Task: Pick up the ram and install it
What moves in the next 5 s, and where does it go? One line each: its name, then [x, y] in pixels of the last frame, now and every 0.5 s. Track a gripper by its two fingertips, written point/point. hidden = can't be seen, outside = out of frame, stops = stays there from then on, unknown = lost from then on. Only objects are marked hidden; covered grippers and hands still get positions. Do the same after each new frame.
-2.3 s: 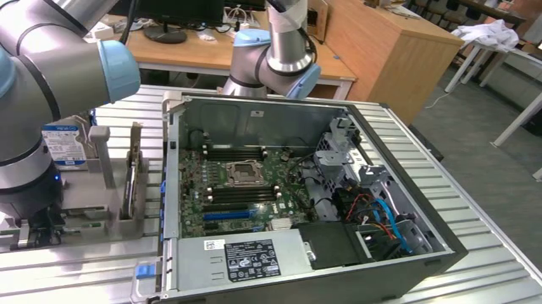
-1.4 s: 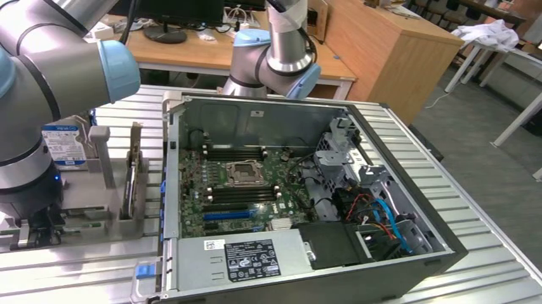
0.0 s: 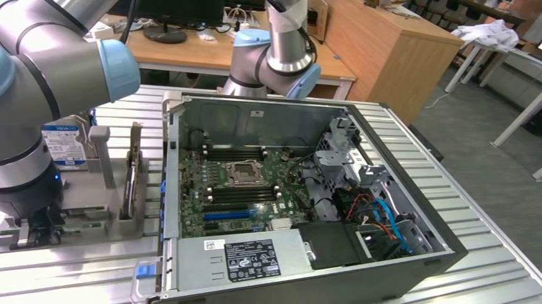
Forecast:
gripper: [57, 227]/[53, 242] [56, 226]/[52, 240] [55, 223]/[51, 238] [55, 223]/[51, 238] [54, 222]/[50, 237] [54, 222]/[50, 236] [58, 221]/[54, 236] [63, 221]/[59, 236] [67, 221]/[64, 235] stops

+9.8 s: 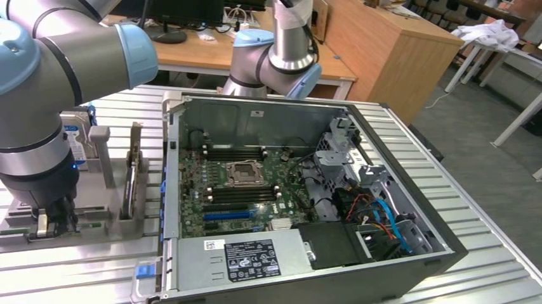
green RAM stick: [50, 230] [50, 229] [50, 229] [50, 229] [50, 229] [50, 229] [50, 229] [50, 228] [48, 225] [46, 219] [43, 212]
gripper: [69, 225]/[68, 229] [69, 225]/[68, 229] [69, 226]/[69, 227] [69, 226]/[69, 227] [69, 226]/[69, 227] [69, 226]/[69, 227] [69, 226]/[69, 227] [69, 226]/[68, 227] [67, 221]/[67, 222] [64, 215]/[64, 216] [62, 208]/[62, 209]

